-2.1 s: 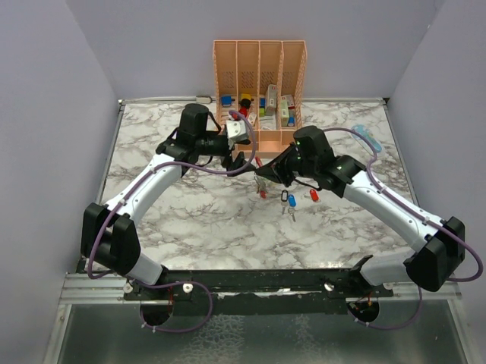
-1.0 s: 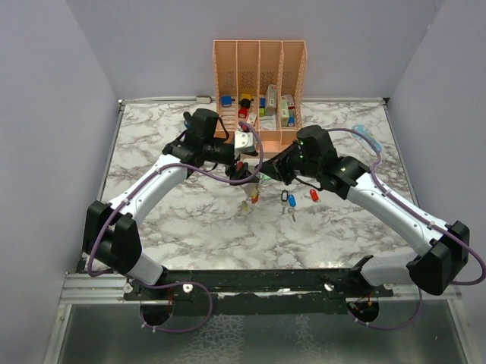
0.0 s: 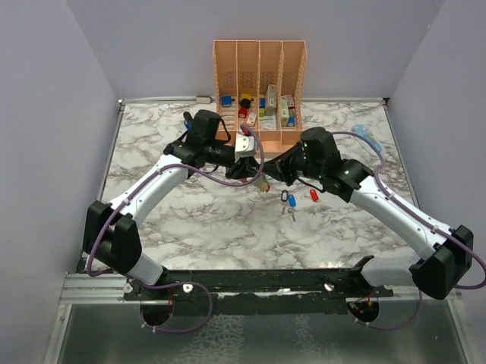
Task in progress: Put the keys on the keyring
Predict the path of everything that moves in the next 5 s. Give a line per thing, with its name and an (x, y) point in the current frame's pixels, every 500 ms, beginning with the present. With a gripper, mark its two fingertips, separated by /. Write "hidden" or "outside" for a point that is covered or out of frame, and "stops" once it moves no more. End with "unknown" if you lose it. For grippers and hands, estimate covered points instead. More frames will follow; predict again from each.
metal keyring holder with red handle: (253, 180) (252, 181) (251, 182) (252, 181) (251, 185) (248, 193) (248, 197) (251, 198) (254, 199) (257, 200) (259, 201)
key with yellow tag: (263, 187) (261, 191) (259, 196) (260, 196) (260, 199) (253, 211) (253, 219) (255, 221) (261, 222) (267, 224) (270, 225)
key with red tag: (267, 187) (266, 188) (266, 189) (267, 189) (266, 193) (262, 201) (263, 204) (266, 203) (270, 202) (273, 202) (276, 201)
robot's left gripper: (261, 168)/(260, 175) (261, 168)/(261, 174) (261, 173)/(261, 173) (263, 171)/(263, 171) (262, 177)/(262, 177) (258, 186)/(258, 187) (259, 188)/(259, 188) (263, 185)/(263, 185) (263, 183)/(263, 183) (266, 182)/(266, 183) (268, 181)/(268, 181)
robot's right gripper: (259, 167)/(260, 168) (259, 167)/(260, 168) (261, 170)/(261, 171) (264, 168)/(266, 174) (284, 157)/(294, 166) (287, 173)/(301, 175) (280, 190)/(291, 189) (274, 187)/(283, 183) (270, 187)/(276, 181) (269, 175)/(276, 168) (268, 174)/(274, 166)

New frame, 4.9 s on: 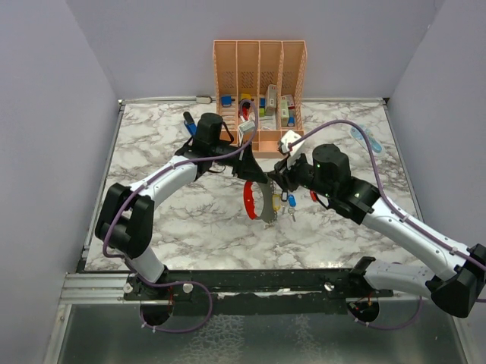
key with yellow tag: (270, 224) (270, 227) (269, 231) (261, 234) (249, 232) (257, 227) (262, 231) (262, 232) (261, 233) (252, 234) (256, 230)
key with red tag: (276, 202) (276, 199) (278, 196) (278, 197) (273, 201) (270, 205) (271, 212) (271, 212) (270, 213) (265, 215) (264, 214)
robot's left gripper: (268, 180)/(268, 180) (268, 182)/(268, 182) (268, 183)/(268, 183) (267, 182)/(267, 182) (270, 180)/(269, 183) (270, 185)/(268, 189) (269, 186)/(267, 190) (268, 188)/(266, 191) (269, 190)/(266, 193) stops
robot's right gripper: (268, 173)/(274, 166) (267, 175)/(272, 168) (267, 178)/(271, 171) (268, 174)/(269, 173) (269, 180)/(270, 179) (269, 182)/(270, 181) (270, 180)/(271, 179) (269, 182)/(270, 181) (268, 182)/(269, 181) (268, 185)/(269, 184) (273, 182)/(280, 175)

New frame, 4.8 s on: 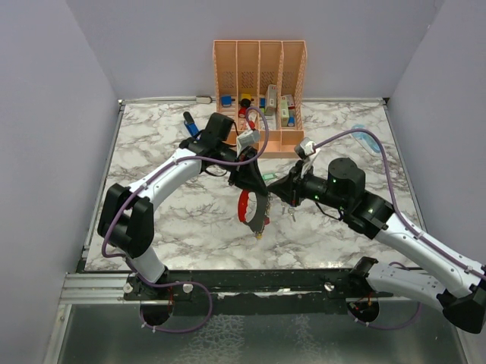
metal keyring holder with red handle: (254, 209) (248, 202) (243, 195) (240, 192) (238, 190) (235, 187) (234, 186) (234, 186) (235, 185) (235, 183) (236, 176)
key with yellow tag: (259, 236) (253, 224) (247, 212) (244, 210) (241, 208) (238, 206) (237, 203) (236, 204) (236, 203) (237, 202) (238, 194)
key with red tag: (267, 218) (261, 210) (255, 202) (252, 200) (249, 199) (246, 198) (245, 196) (245, 197) (245, 196) (245, 194) (241, 188)
robot's left gripper: (267, 192)/(267, 192) (267, 192)/(267, 193) (259, 185)/(259, 185) (249, 190)/(249, 191) (250, 186)/(250, 187) (251, 185)/(251, 186) (251, 180)/(251, 180) stops
robot's right gripper: (269, 185)/(270, 184) (287, 171)/(299, 166) (297, 193)/(310, 192) (291, 209)/(300, 207) (306, 197)/(315, 196) (311, 195)/(319, 194) (289, 174)/(295, 172) (274, 176)/(278, 174) (273, 178)/(275, 177) (274, 175)/(279, 173) (276, 173)/(278, 172)

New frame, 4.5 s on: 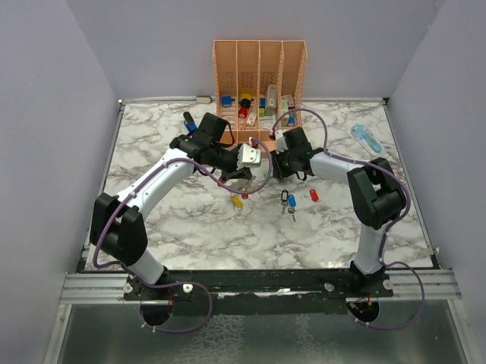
metal keyring holder with red handle: (235, 183) (236, 176) (236, 169) (237, 162) (240, 163) (244, 164) (247, 165) stops
key with green tag: hidden hidden hidden (280, 171) (273, 168) (265, 165) (259, 163) (259, 165) (261, 166) (263, 169) (261, 171)
key with yellow tag: (237, 202) (238, 193) (238, 184) (239, 175) hidden hidden hidden hidden hidden hidden hidden
key with red tag: (245, 193) (241, 187) (237, 181) (232, 175) hidden hidden hidden hidden hidden hidden hidden
robot's left gripper: (252, 177)/(252, 177) (252, 177)/(252, 177) (250, 168)/(250, 168) (245, 154)/(245, 155) (251, 159)/(251, 159) (255, 157)/(255, 158) (256, 158)/(256, 158) stops
robot's right gripper: (274, 175)/(279, 172) (276, 173)/(278, 172) (279, 172)/(280, 172) (278, 165)/(279, 164) (267, 173)/(268, 173) (262, 160)/(262, 159) (261, 158)/(262, 158) (262, 160)/(262, 160) (261, 160)/(262, 160) (260, 162)/(261, 162) (256, 165)/(257, 164)

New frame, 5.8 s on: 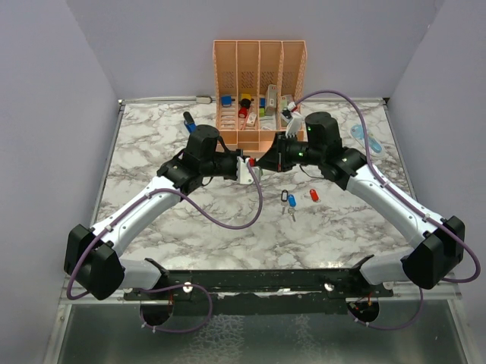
metal keyring holder with red handle: (248, 167) (248, 168) (250, 167) (253, 167) (257, 167) (259, 168) (261, 169) (259, 171) (251, 171) (247, 166) (247, 163)
key with green tag: (260, 172) (263, 177) (270, 177) (273, 174) (276, 172) (277, 171) (277, 172) (274, 175) (265, 180) (258, 183) (257, 179)
key with yellow tag: hidden hidden (251, 184) (259, 184) (268, 183) (272, 183) (273, 183) (270, 184) (262, 183) (255, 181) (252, 178)
key with red tag: hidden hidden (258, 182) (264, 181) (270, 180) (273, 181) (273, 183) (271, 183) (265, 181) (260, 178) (260, 173)
robot's left gripper: (257, 163)/(257, 164) (258, 168)/(258, 169) (265, 169)/(264, 170) (269, 167)/(269, 168) (272, 165)/(272, 165) (273, 161)/(273, 162) (273, 163)/(273, 164) (269, 168)/(269, 169) (261, 178)/(261, 179) (254, 170)/(254, 170) (253, 166)/(253, 166)
robot's right gripper: (255, 165)/(256, 165) (254, 169)/(254, 169) (257, 168)/(258, 167) (260, 165)/(261, 164) (262, 160)/(265, 159) (265, 157)/(269, 156) (267, 156)/(271, 155) (285, 163)/(290, 160) (285, 155)/(291, 151) (273, 167)/(277, 164) (274, 168)/(277, 165)

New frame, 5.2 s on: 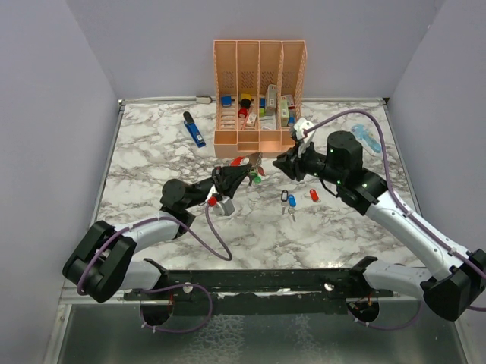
metal keyring holder with red handle: (248, 162) (251, 166) (254, 172) (256, 174) (256, 175) (256, 177) (257, 179) (258, 182) (259, 185) (261, 188) (262, 191)
key with green tag: (256, 177) (258, 177) (260, 181) (263, 182) (262, 186) (262, 186) (263, 189) (264, 191) (263, 189) (263, 186) (264, 185)
key with yellow tag: (251, 177) (254, 177) (255, 183) (257, 184) (257, 186) (264, 188) (268, 191) (269, 195) (266, 204) (269, 218) (274, 226)
key with red tag: (260, 171) (262, 174) (266, 180) (269, 183) (268, 185) (269, 187) (270, 190) (271, 194) (269, 197) (271, 203) (274, 207)
robot's left gripper: (253, 166)/(253, 167) (255, 166)/(255, 166) (257, 170)/(257, 171) (260, 171)/(261, 172) (262, 173)/(262, 173) (263, 174)/(263, 175) (264, 178)/(264, 179) (265, 179)/(265, 180) (264, 177)/(264, 178) (251, 154)/(253, 161) (255, 146)/(255, 158)
robot's right gripper: (273, 162)/(276, 158) (263, 167)/(268, 159) (270, 170)/(274, 161) (267, 171)/(271, 163) (264, 173)/(267, 166) (266, 181)/(268, 173) (265, 180)/(267, 172) (263, 180)/(264, 178) (265, 179)/(265, 177) (269, 177)/(269, 176) (271, 180)/(271, 178)

